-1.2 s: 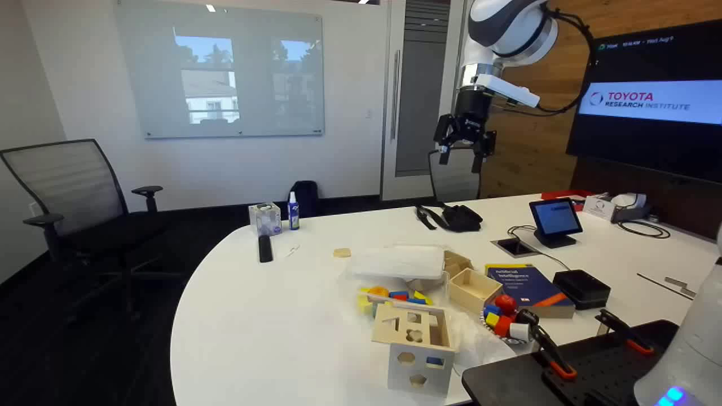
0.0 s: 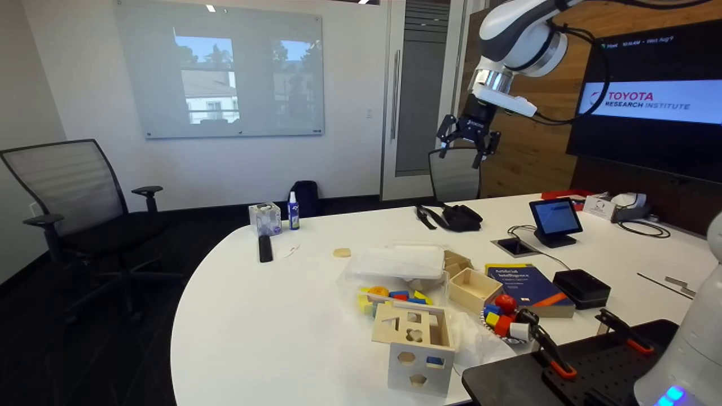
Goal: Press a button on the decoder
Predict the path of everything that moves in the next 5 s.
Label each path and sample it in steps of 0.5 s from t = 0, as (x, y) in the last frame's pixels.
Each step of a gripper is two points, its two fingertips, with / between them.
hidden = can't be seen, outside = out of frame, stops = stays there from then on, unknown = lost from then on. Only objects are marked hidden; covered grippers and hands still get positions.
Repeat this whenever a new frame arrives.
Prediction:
gripper: (472, 168)/(442, 158) (517, 173)/(488, 162) (553, 191)/(528, 180) (574, 216)/(568, 212) (585, 238)/(585, 238) (582, 243)/(582, 243) (587, 250)/(587, 250) (587, 250)/(587, 250) (588, 260)/(588, 259) (591, 267)/(591, 267) (588, 273)/(588, 273)

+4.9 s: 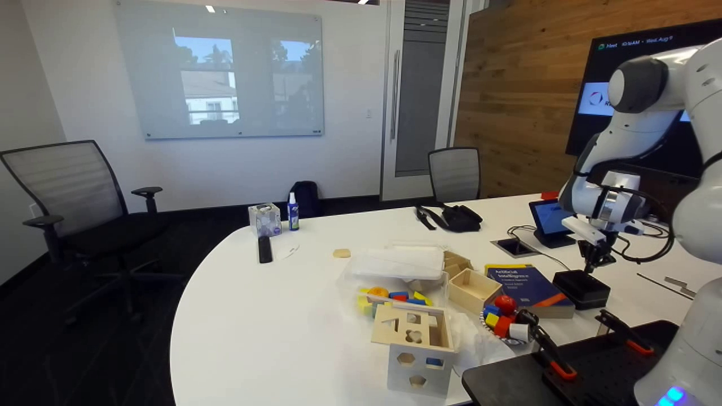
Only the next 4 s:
gripper: (589, 271)/(589, 271) (584, 275)/(583, 275) (580, 278)/(580, 278) (580, 278)/(580, 278) (580, 278)/(580, 278) (580, 278)/(580, 278) (583, 276)/(583, 276) (580, 267)/(576, 264) (576, 267)/(557, 257)

